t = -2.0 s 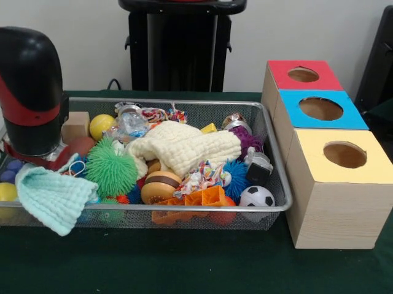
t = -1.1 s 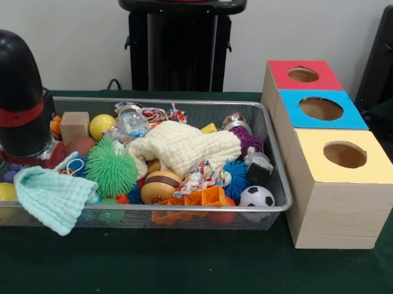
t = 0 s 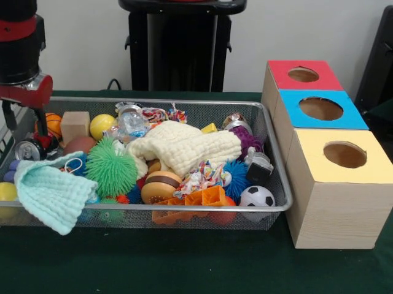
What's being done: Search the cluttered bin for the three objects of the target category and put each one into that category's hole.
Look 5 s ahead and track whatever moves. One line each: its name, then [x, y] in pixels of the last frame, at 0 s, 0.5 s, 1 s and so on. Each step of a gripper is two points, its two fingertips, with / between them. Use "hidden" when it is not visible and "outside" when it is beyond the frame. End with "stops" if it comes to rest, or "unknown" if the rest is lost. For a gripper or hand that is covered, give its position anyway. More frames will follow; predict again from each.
gripper: [34, 135]/[10, 130] [57, 144]/[34, 140] [102, 150]/[79, 148] [132, 151]/[110, 149] [128, 159]/[107, 158] [122, 174]/[101, 172] [119, 160]/[98, 158] [106, 130]/[82, 127] [107, 125]/[83, 121] [119, 127]/[95, 124] [130, 118]/[107, 116]

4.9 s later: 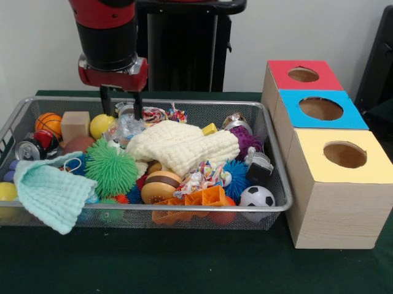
gripper: [130, 118]/[107, 116] [144, 106]/[123, 104] [139, 112]/[118, 109] [133, 117]/[112, 114] [133, 125]/[113, 121] [136, 132]/[117, 129] [136, 132]/[117, 129] [133, 132]/[119, 130] [125, 130]/[125, 130] [125, 130]/[125, 130] [132, 132]/[114, 128]

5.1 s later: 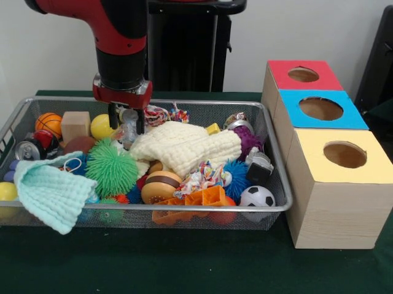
gripper: [132, 132]/[114, 128] [133, 132]/[113, 128] [133, 132]/[114, 128] [132, 135]/[113, 131] [129, 141]/[111, 137] [124, 141]/[115, 139] [118, 141]/[118, 141] [118, 141]/[118, 141] [118, 141]/[118, 141] [124, 143]/[105, 138] [123, 143]/[105, 139]

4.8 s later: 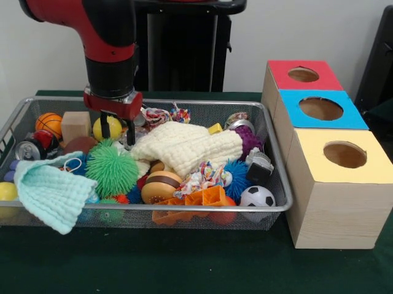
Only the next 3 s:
gripper: [124, 143]/[105, 138] [120, 151]/[102, 146] [119, 166]/[102, 162] [115, 163]/[112, 163] [115, 163]/[112, 163] [118, 161]/[116, 161] [118, 160]/[115, 159]

